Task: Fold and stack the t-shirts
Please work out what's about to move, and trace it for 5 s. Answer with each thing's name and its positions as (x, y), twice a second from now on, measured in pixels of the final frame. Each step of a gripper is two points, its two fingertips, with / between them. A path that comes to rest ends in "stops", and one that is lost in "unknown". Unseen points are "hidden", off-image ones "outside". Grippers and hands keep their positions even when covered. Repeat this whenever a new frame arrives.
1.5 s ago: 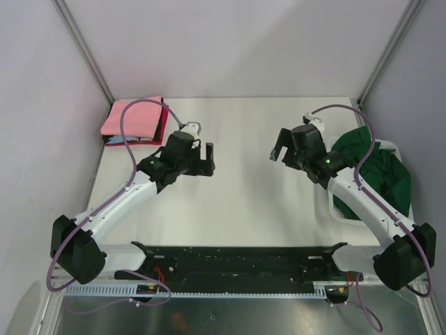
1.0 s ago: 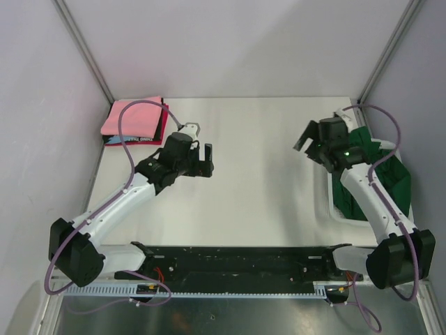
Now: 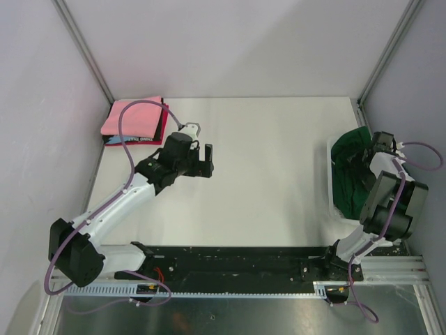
dark green t-shirt: (369, 176) (359, 152) (349, 128) (331, 112) (257, 155) (240, 165) stops
robot's left gripper: (189, 164)/(212, 167) (189, 164)/(212, 167) (189, 164)/(212, 167) (188, 164)/(211, 166) (185, 165)/(208, 167) (183, 182)/(206, 179) (160, 182)/(180, 171) (157, 184)/(177, 172) (159, 185)/(179, 174) (168, 189)/(187, 178) (170, 185)/(189, 175)
robot's right gripper: (353, 168)/(366, 187) (357, 179)/(358, 180) (379, 127)/(379, 127) (339, 60)/(339, 60) (261, 124)/(277, 131) (249, 171)/(263, 173) (213, 200)/(221, 196) (208, 201)/(217, 196) (218, 197)/(218, 197) (209, 128)/(209, 128) (219, 134)/(219, 134)

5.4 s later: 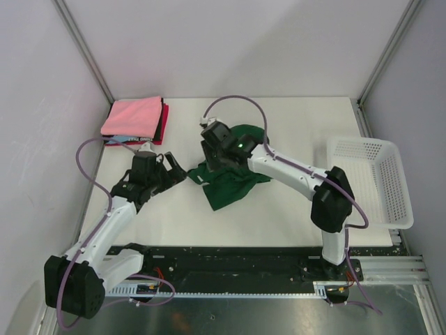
dark green t-shirt: (238, 165) (238, 165) (238, 165) (238, 165) (238, 165) (239, 167) (240, 175) (241, 180) (238, 176) (232, 169) (226, 162)
robot's left gripper: (167, 184)/(185, 173) (161, 184)/(179, 173) (171, 191)/(188, 181) (181, 195)/(199, 188) (181, 195)/(199, 187) (187, 196)/(204, 189) (201, 205)/(219, 202) (194, 198)/(211, 193) (176, 189)/(192, 180) stops
robot's right gripper: (209, 167)/(215, 165) (207, 185)/(216, 180) (218, 193)/(226, 188) (228, 176)/(237, 172) (233, 177)/(236, 176) (246, 191)/(246, 191) (264, 221)/(264, 221) (246, 202)/(257, 200) (213, 192)/(225, 188) (218, 195)/(227, 192) (208, 173)/(208, 173)

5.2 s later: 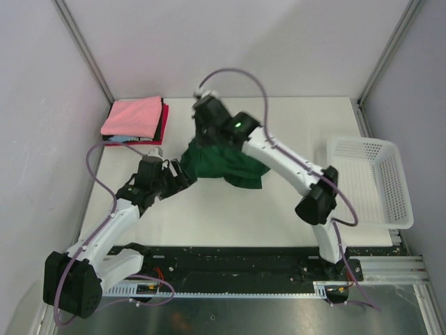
dark green t-shirt: (224, 159) (231, 144) (239, 144) (241, 150) (229, 146) (218, 142) (223, 154) (223, 123) (233, 122) (230, 117) (232, 117)
robot's left gripper: (176, 189)/(192, 181) (193, 194)/(209, 189) (226, 173)/(240, 171) (232, 165)/(243, 163) (231, 161)/(231, 161) (161, 123)/(161, 123) (153, 157)/(153, 157) (136, 87)/(136, 87) (117, 86)/(117, 86) (144, 64)/(144, 64) (116, 16)/(116, 16)
robot's right gripper: (199, 140)/(199, 140) (226, 87)/(226, 87) (251, 85)/(251, 85) (255, 99)/(255, 99) (265, 95)/(265, 95) (290, 99)/(290, 99) (293, 149)/(293, 149) (316, 74)/(316, 74) (343, 78)/(343, 78) (315, 75)/(315, 75) (337, 34)/(337, 34)

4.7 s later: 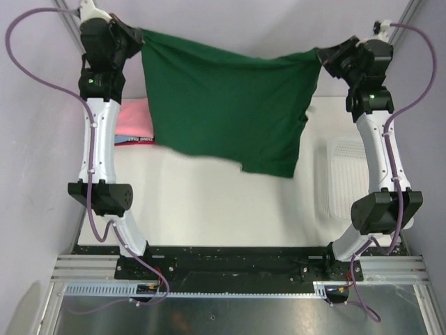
dark green t-shirt: (230, 105) (233, 126) (235, 147) (233, 148) (232, 149) (232, 149) (232, 149) (232, 149) (232, 149) (228, 152) (227, 154)
robot's left gripper: (139, 29)/(139, 29) (132, 63)/(132, 63) (158, 180)/(158, 180) (149, 173)/(153, 169) (153, 182)/(155, 179) (148, 193)/(152, 189) (149, 195)/(153, 190) (144, 198)/(150, 191) (148, 197)/(150, 195) (137, 195)/(137, 195) (136, 195)/(136, 195)
robot's right gripper: (320, 50)/(320, 50) (323, 80)/(323, 80) (284, 177)/(290, 183) (275, 176)/(288, 180) (272, 184)/(286, 187) (273, 190)/(287, 193) (275, 190)/(289, 194) (275, 190)/(289, 193) (275, 189)/(288, 193) (277, 187)/(290, 191) (254, 187)/(266, 187)

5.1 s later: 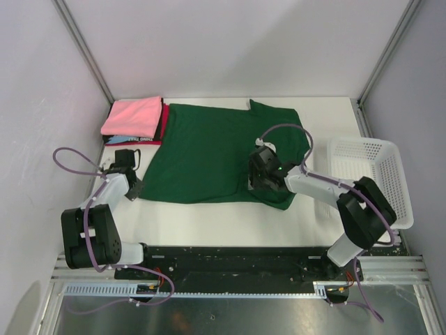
dark green t-shirt: (227, 154) (227, 154) (227, 154) (227, 154) (227, 155) (228, 161) (229, 167) (229, 167) (229, 163) (229, 158) (230, 157)
robot's left gripper: (136, 195)/(136, 195) (136, 195)/(136, 195) (137, 195)/(137, 195) (138, 194)/(138, 194) (139, 194)/(139, 194) (135, 195)/(135, 195) (134, 202)/(134, 202) (135, 202)/(135, 202) (144, 179)/(144, 179) (146, 166)/(146, 166) (149, 163)/(149, 163)
robot's right gripper: (250, 185)/(261, 185) (241, 185)/(252, 184) (245, 184)/(252, 184) (259, 180)/(259, 180) (296, 198)/(296, 198) (304, 218)/(304, 218) (271, 237)/(271, 237) (285, 213)/(285, 213) (296, 183)/(296, 183) (297, 166)/(297, 166) (297, 160)/(297, 160)

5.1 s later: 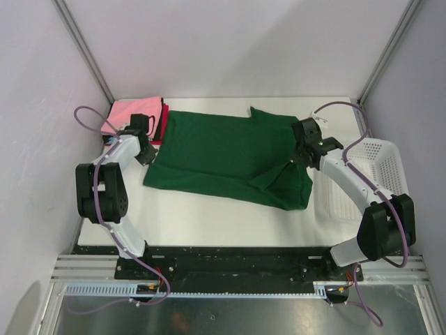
robot's left gripper: (150, 162)/(150, 162) (151, 160)/(151, 160) (151, 161)/(151, 161) (151, 161)/(151, 161) (151, 161)/(151, 161) (143, 162)/(154, 153) (152, 171)/(164, 162) (154, 172)/(165, 163) (154, 172)/(165, 163) (155, 172)/(166, 164) (154, 176)/(165, 168)
robot's right gripper: (299, 160)/(299, 160) (302, 161)/(302, 161) (299, 159)/(299, 159) (295, 152)/(295, 152) (294, 154)/(294, 154) (288, 150)/(298, 152) (280, 175)/(282, 175) (273, 181)/(273, 181) (264, 169)/(264, 169) (260, 146)/(262, 146) (282, 171)/(283, 171)

